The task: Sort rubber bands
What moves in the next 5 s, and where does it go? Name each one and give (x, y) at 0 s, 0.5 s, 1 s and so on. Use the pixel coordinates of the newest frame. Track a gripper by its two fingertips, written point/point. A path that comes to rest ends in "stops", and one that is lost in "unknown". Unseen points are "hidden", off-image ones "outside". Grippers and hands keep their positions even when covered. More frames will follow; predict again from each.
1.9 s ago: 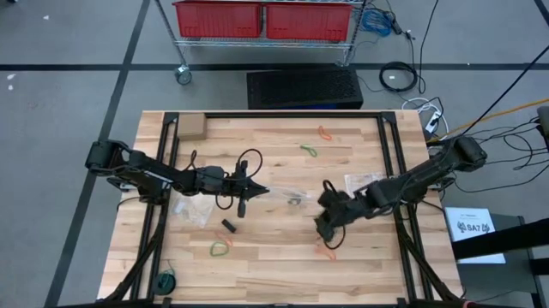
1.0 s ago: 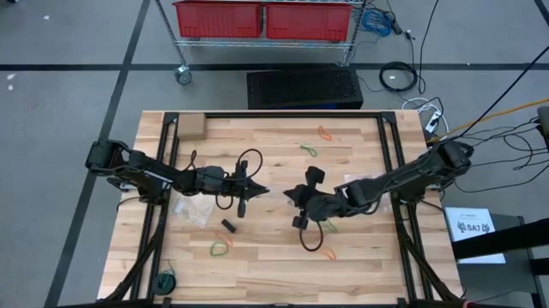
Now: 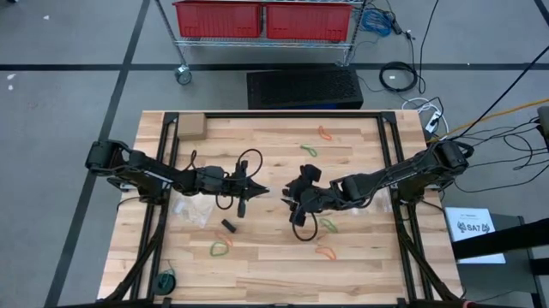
clear plastic zip bag with black bands: (288, 198) (286, 191) (279, 181) (269, 175) stops
black rubber band: (228, 226) (228, 226) (228, 226) (228, 226) (229, 224) (235, 217) (241, 209) (248, 188) hidden hidden hidden
robot's left gripper: (269, 190)/(269, 190) (269, 187)/(269, 187) (259, 169)/(259, 169) (248, 168)/(248, 168) stops
robot's right gripper: (282, 198)/(286, 186) (280, 200)/(284, 186) (279, 208)/(281, 196) (251, 219)/(253, 207) (231, 232)/(234, 221) (229, 231)/(232, 223) (237, 224)/(237, 224) (260, 174)/(260, 173) (268, 172)/(268, 172) stops

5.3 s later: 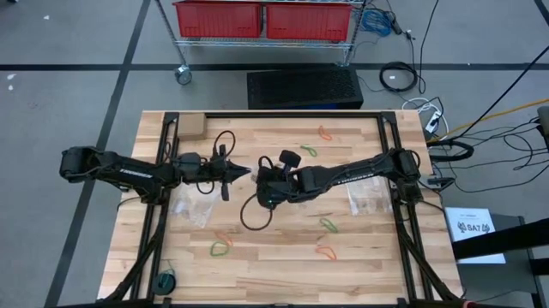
robot's right gripper: (268, 174)/(268, 174) (270, 177)/(272, 173) (268, 184)/(271, 175) (265, 189)/(267, 183) (260, 182)/(263, 174) (258, 175)/(258, 175) (252, 186)/(252, 186) (262, 181)/(262, 181) (259, 181)/(259, 181) (254, 176)/(258, 169) (265, 189)/(267, 180)

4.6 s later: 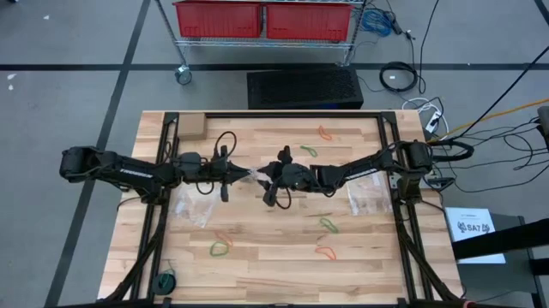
clear plastic zip bag with black bands: (264, 178) (266, 182) (265, 192) (259, 218) (250, 234) (259, 217) (259, 202) stops
black rubber band: (265, 180) (267, 182) (269, 195) (262, 214) (250, 233) (256, 226) (259, 210) stops
robot's left gripper: (252, 172)/(252, 172) (251, 172)/(251, 172) (251, 182)/(251, 182) (242, 207)/(242, 207) (237, 215)/(237, 215) (248, 194)/(248, 194) (249, 172)/(250, 178) (247, 171)/(249, 180) (247, 172)/(249, 182) stops
robot's right gripper: (254, 179)/(257, 171) (272, 190)/(273, 181) (285, 185)/(286, 176) (272, 203)/(271, 194) (254, 207)/(251, 198) (273, 195)/(274, 187) (287, 195)/(289, 187) (292, 201)/(291, 191) (286, 200)/(285, 195) (277, 197)/(277, 197) (283, 203)/(281, 199)

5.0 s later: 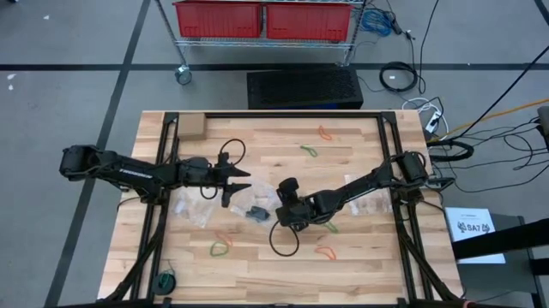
clear plastic zip bag with black bands: (256, 203) (255, 202) (265, 198) (268, 193) (268, 205) (271, 215) (272, 214) (270, 208) (267, 202) stops
black rubber band: (259, 212) (257, 211) (269, 208) (265, 204) (264, 212) (267, 223) (271, 222) (268, 214) (267, 207) stops
robot's left gripper: (250, 175)/(251, 185) (250, 175)/(251, 185) (251, 175)/(251, 184) (255, 173)/(256, 183) (257, 176)/(257, 188) (264, 187)/(263, 199) (265, 195)/(264, 196) (264, 190)/(264, 190) (259, 184)/(259, 184) stops
robot's right gripper: (283, 203)/(281, 199) (277, 199)/(276, 196) (279, 193)/(279, 193) (274, 189)/(274, 189) (268, 197)/(268, 197) (268, 203)/(268, 203) (269, 202)/(269, 202) (284, 202)/(283, 196) (290, 191)/(292, 183) (272, 181)/(274, 176) (268, 186)/(269, 182)

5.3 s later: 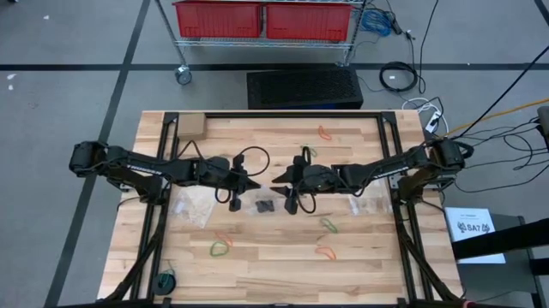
robot's left gripper: (259, 186)/(259, 186) (260, 186)/(260, 186) (260, 186)/(260, 186) (260, 185)/(260, 186) (264, 186)/(263, 194) (265, 182)/(264, 191) stops

